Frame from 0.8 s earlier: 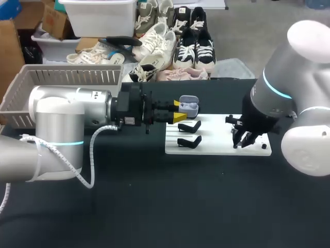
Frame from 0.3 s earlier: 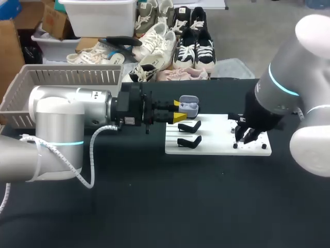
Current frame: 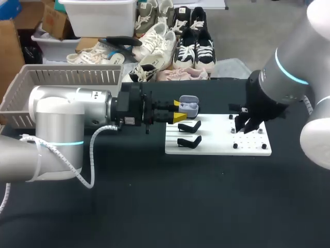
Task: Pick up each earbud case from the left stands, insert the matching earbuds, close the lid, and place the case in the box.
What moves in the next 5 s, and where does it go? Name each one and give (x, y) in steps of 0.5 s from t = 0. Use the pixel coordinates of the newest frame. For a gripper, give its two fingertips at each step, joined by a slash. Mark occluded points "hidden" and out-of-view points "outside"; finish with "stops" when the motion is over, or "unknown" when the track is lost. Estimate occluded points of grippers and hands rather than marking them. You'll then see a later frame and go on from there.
lavender earbud: (241, 130) (228, 103) (204, 94) (191, 98) (190, 98) (188, 100) (187, 99) (187, 101) (186, 103) stops
robot's right gripper: (239, 131)/(244, 131) (225, 105)/(230, 105) (201, 95)/(206, 94) (187, 98)/(192, 97) (188, 99)/(193, 98) (184, 100)/(189, 98) (184, 99)/(188, 98) (183, 101)/(187, 99) (183, 103)/(188, 102) (181, 106)/(189, 102) (177, 100)/(191, 94)

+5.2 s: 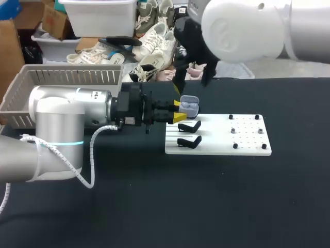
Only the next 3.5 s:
lavender earbud case: (189, 106) (189, 106) (189, 106) (189, 107) (188, 108) (139, 80) (116, 78) (97, 77)
robot's left gripper: (186, 108)/(186, 115) (186, 108)/(186, 115) (186, 108)/(186, 115) (186, 108)/(186, 115) (185, 107)/(185, 114) (136, 80)/(137, 86) (88, 72)/(92, 76) (89, 74)/(98, 80)
robot's right gripper: (181, 92)/(202, 85) (196, 85)/(224, 81) (191, 90)/(219, 86) (191, 98)/(219, 95) (195, 86)/(223, 83) (205, 87)/(232, 83) stops

